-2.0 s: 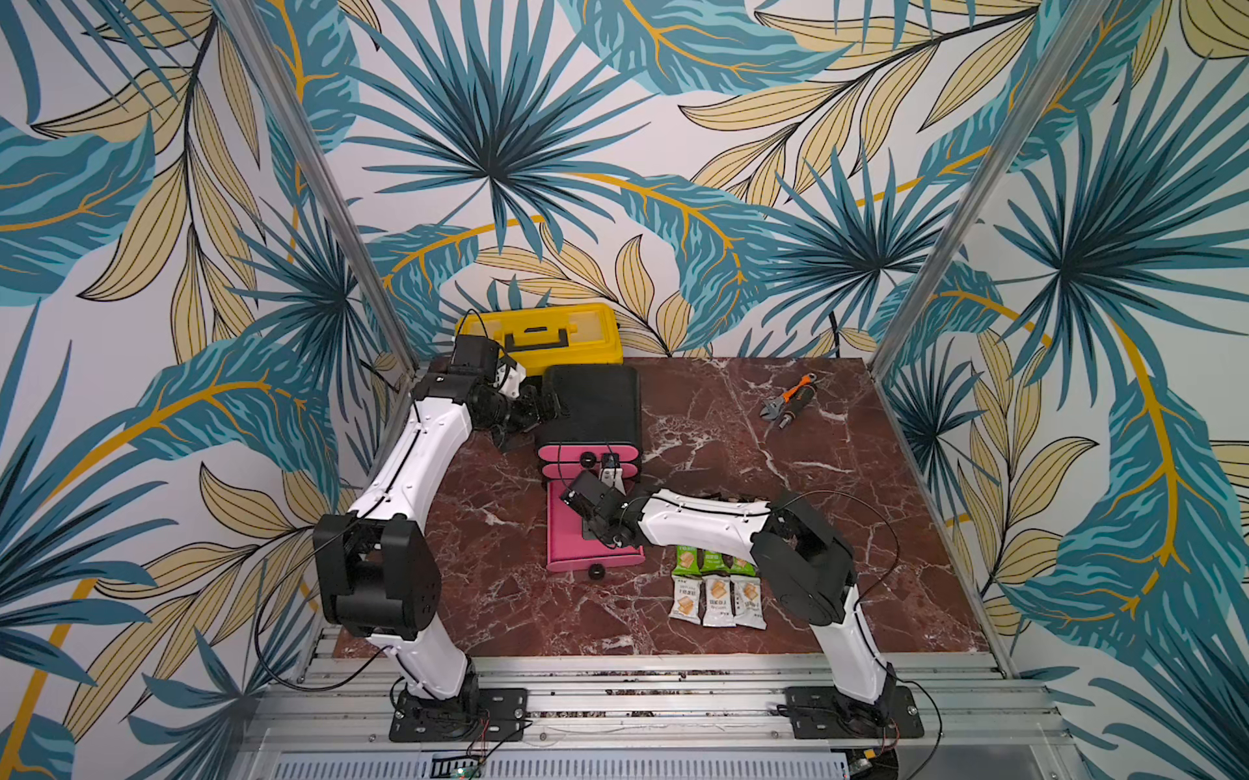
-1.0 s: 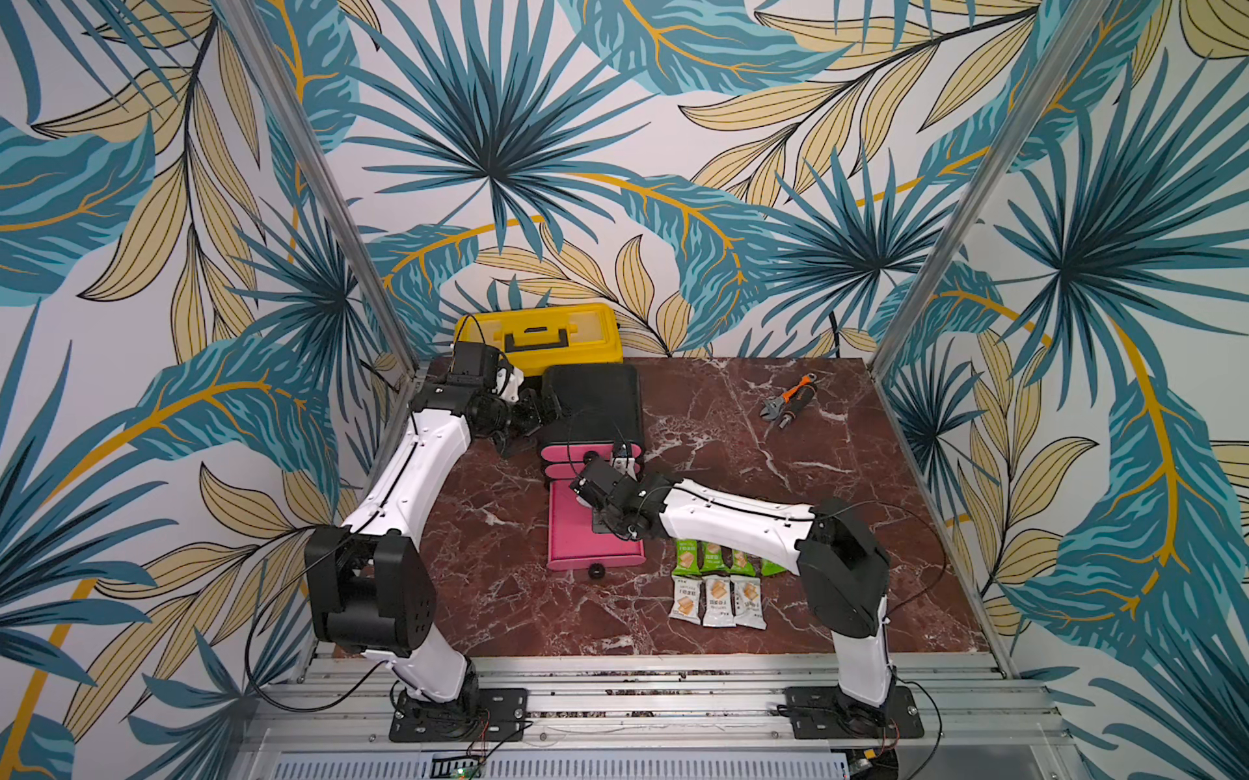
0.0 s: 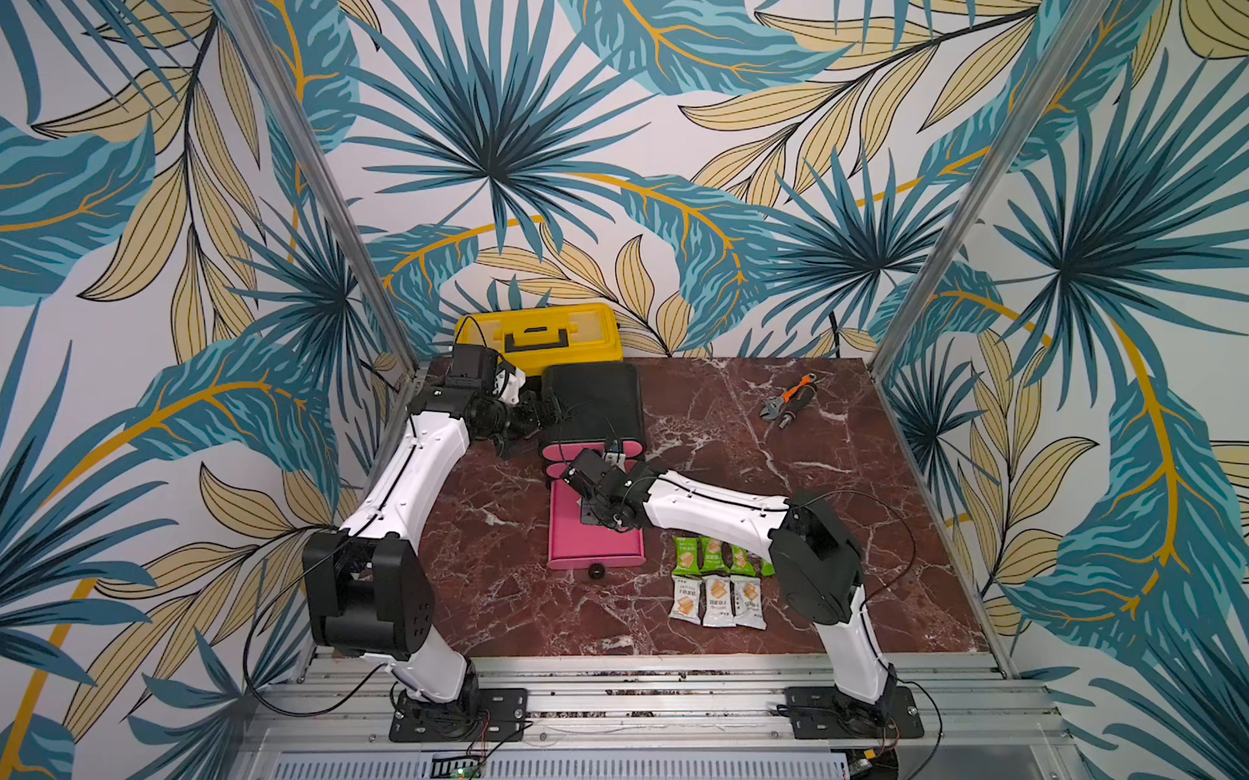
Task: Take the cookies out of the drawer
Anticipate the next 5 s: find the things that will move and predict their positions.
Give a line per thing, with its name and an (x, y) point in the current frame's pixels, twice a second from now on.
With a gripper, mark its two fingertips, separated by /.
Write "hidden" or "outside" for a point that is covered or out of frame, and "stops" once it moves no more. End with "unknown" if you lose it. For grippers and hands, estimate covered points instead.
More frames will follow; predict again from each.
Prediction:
white cookie packet: (607, 515) (607, 515) (607, 517) (607, 519) (601, 521) (603, 521) (636, 530) (722, 581) (765, 606) (769, 614) (777, 614)
robot's right gripper: (590, 506)/(614, 508) (586, 510)/(608, 513) (572, 526)/(597, 531) (587, 515)/(619, 514) (587, 525)/(617, 521) (597, 525)/(612, 523) (627, 529)/(642, 527) (724, 581)/(738, 578) (766, 604)/(781, 602) (764, 607)/(791, 604) (739, 568)/(773, 570)

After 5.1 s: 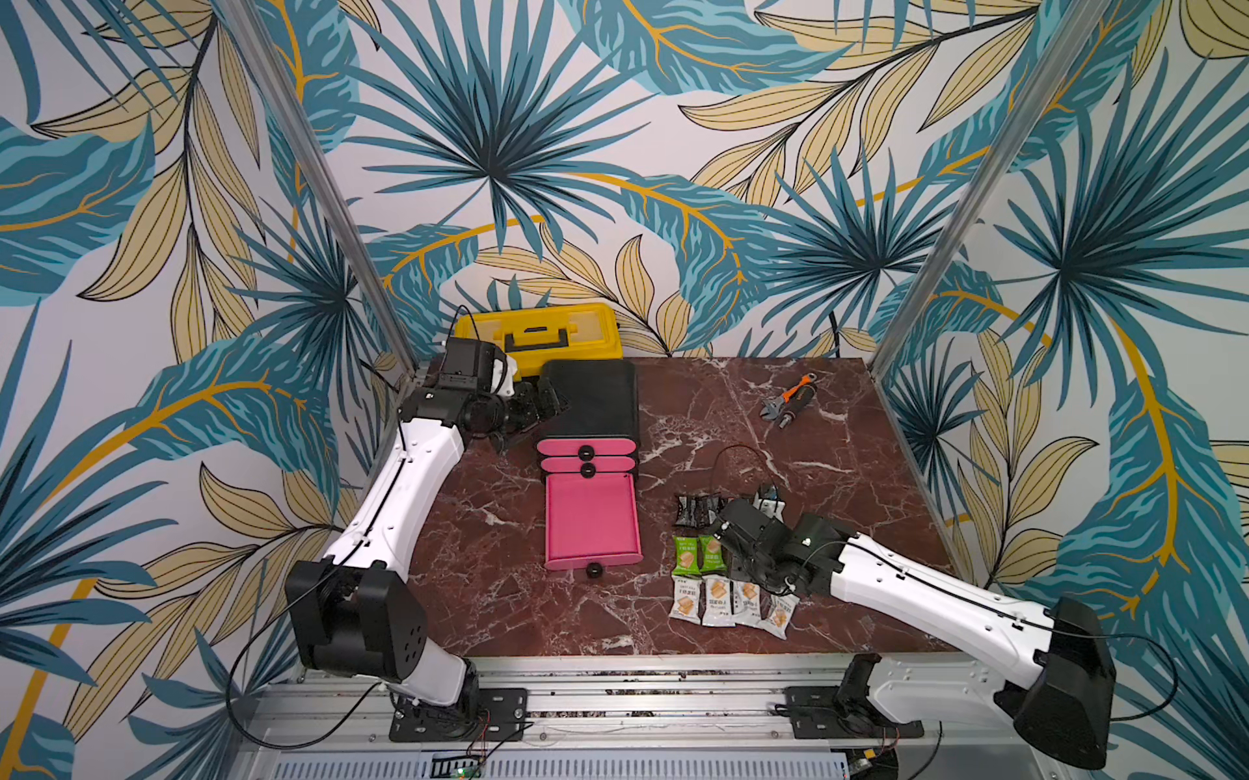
pink drawer with black knob: (591, 521) (591, 521) (591, 521) (591, 521) (591, 521) (591, 521) (591, 515) (590, 489) (592, 472) (593, 465) (594, 459)
robot's right gripper: (735, 558)/(770, 563) (781, 594)/(814, 614) (770, 602)/(802, 620) (748, 592)/(779, 603) (728, 557)/(757, 567) (653, 566)/(656, 568) (613, 562)/(614, 564) (596, 514)/(597, 515) (609, 495)/(610, 496) (615, 495)/(616, 496) (611, 482)/(611, 483)

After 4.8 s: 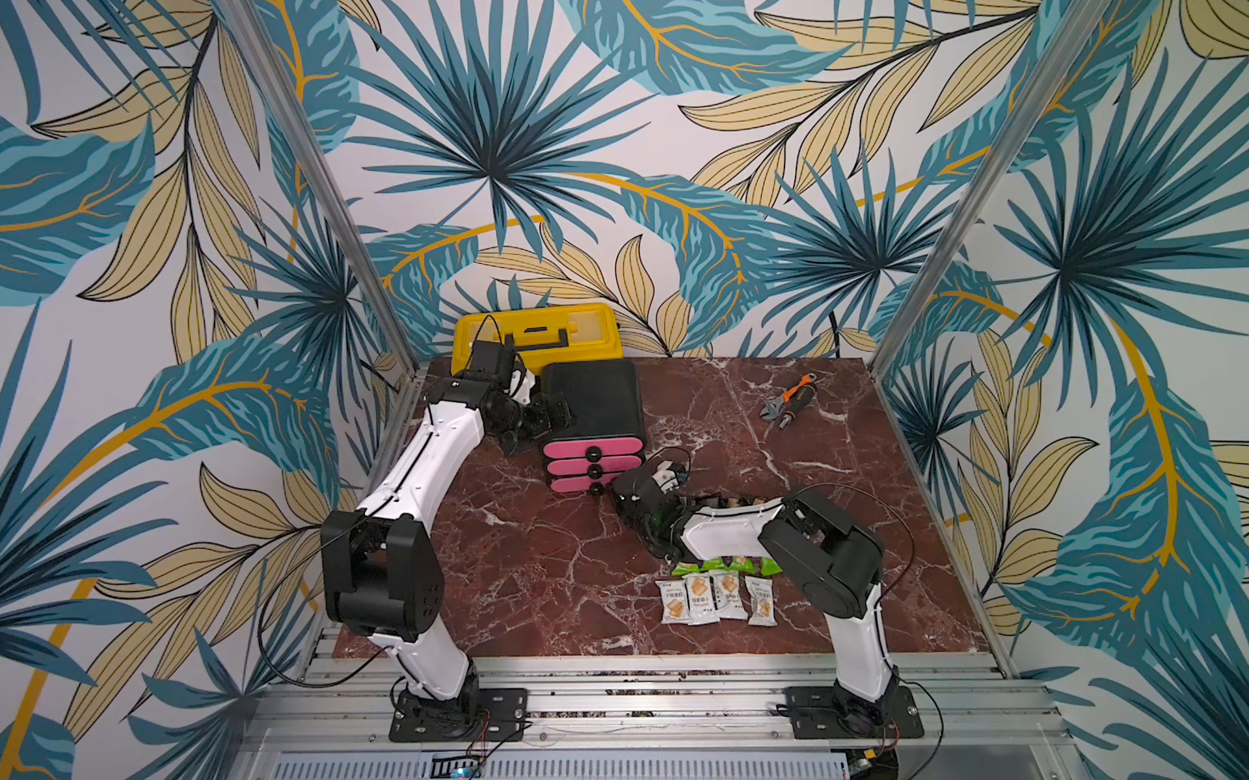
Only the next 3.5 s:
robot's left gripper: (540, 444)/(580, 423) (541, 442)/(581, 421) (527, 440)/(570, 419) (490, 425)/(540, 412) (456, 460)/(507, 454) (453, 473)/(503, 466) stops
robot's right gripper: (613, 480)/(614, 482) (612, 478)/(612, 479) (629, 471)/(632, 481) (718, 426)/(764, 455) (808, 482)/(862, 495) (801, 463)/(850, 473) (791, 462)/(839, 470) (791, 462)/(838, 470)

